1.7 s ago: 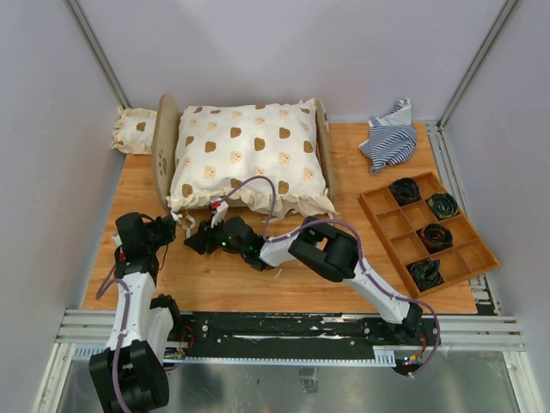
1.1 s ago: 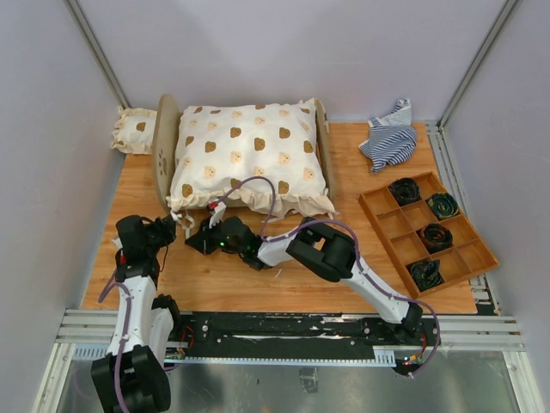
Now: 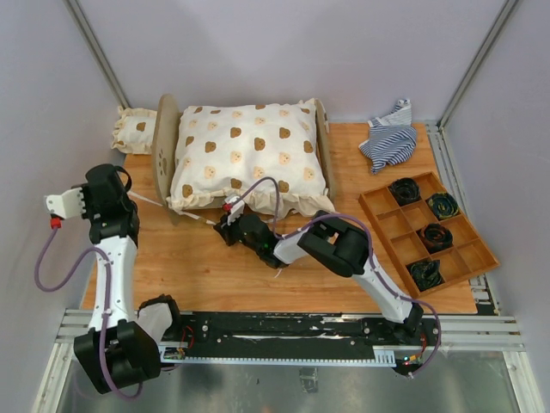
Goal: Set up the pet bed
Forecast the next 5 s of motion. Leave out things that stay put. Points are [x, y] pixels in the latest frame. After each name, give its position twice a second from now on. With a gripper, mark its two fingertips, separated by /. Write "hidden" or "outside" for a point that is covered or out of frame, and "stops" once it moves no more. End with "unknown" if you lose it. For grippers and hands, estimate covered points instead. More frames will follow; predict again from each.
robot's left gripper: [95, 182]/[95, 182] [81, 170]/[81, 170] [90, 198]/[93, 174] [162, 202]/[173, 192] [186, 213]/[198, 204] [199, 213]/[209, 202] [199, 200]/[199, 200] [191, 196]/[191, 196] stops
robot's right gripper: [215, 226]/[215, 226] [224, 221]/[224, 221] [233, 223]/[241, 215] [242, 202]/[251, 190] [244, 195]/[245, 195] [244, 194]/[245, 194] [247, 198]/[247, 197] [252, 196]/[252, 196] [248, 196]/[253, 185] [227, 212]/[225, 201] [231, 195]/[231, 195]

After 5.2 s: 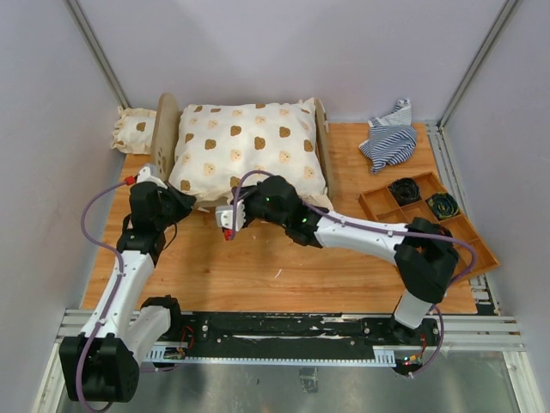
robot's left gripper: [193, 197]/[194, 197] [190, 201]/[192, 199] [159, 184]/[174, 172] [159, 188]/[174, 175] [164, 194]/[176, 185] [161, 195]/[174, 184] [154, 183]/[169, 171] [157, 186]/[172, 175] [159, 194]/[174, 182] [160, 197]/[175, 186] [144, 179]/[162, 170]
robot's right gripper: [232, 190]/[232, 190] [237, 209]/[237, 207] [208, 228]/[206, 215] [189, 198]/[189, 197] [197, 205]/[197, 204] [209, 225]/[207, 215] [182, 232]/[179, 223] [186, 214]/[186, 214] [185, 215]/[184, 215] [199, 247]/[195, 237] [259, 167]/[272, 154]

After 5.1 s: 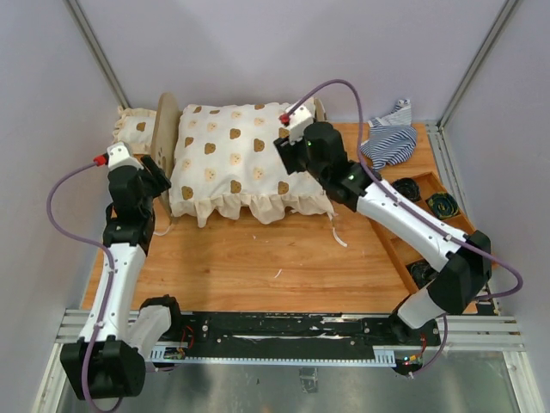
large bear-print cushion: [249, 160] [249, 160] [261, 167] [273, 174] stops
wooden pet bed frame: [243, 155] [243, 155] [256, 162] [268, 169] stops
small ruffled pillow: [138, 131] [138, 131] [145, 132] [149, 132] [150, 132] [150, 132] [150, 132] [152, 126] [162, 94] [198, 115] [215, 132]
robot's left gripper: [142, 178]/[160, 169] [151, 169]/[166, 163] [167, 159]/[175, 157] [171, 152]/[188, 145] [133, 120]/[152, 105] [138, 124]/[156, 111] [143, 131]/[154, 122] [142, 123]/[143, 122] [152, 92]/[152, 92] [197, 108]/[197, 108] [214, 130]/[214, 130]
robot's right gripper: [281, 154]/[299, 143] [319, 155]/[331, 152] [339, 178]/[343, 178] [345, 192]/[360, 193] [357, 198]/[378, 198] [359, 210]/[380, 207] [360, 211]/[381, 208] [365, 214]/[386, 210] [359, 224]/[379, 219] [358, 227]/[376, 222] [354, 227]/[372, 221]

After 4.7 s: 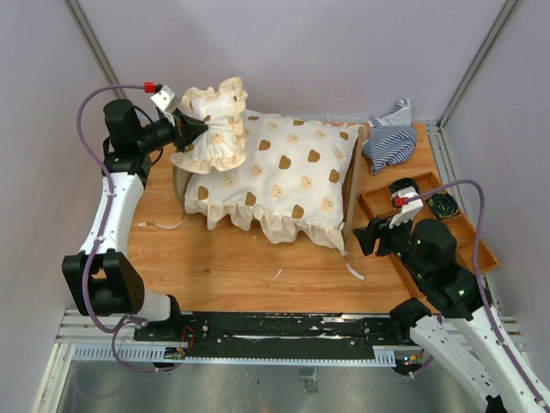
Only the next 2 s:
small ruffled pillow: [212, 127] [218, 136] [223, 144] [224, 144] [219, 144]
robot's left gripper: [208, 126]/[208, 126] [219, 135]/[219, 136] [204, 112]/[221, 124] [227, 139]/[245, 146] [208, 126]/[234, 132]

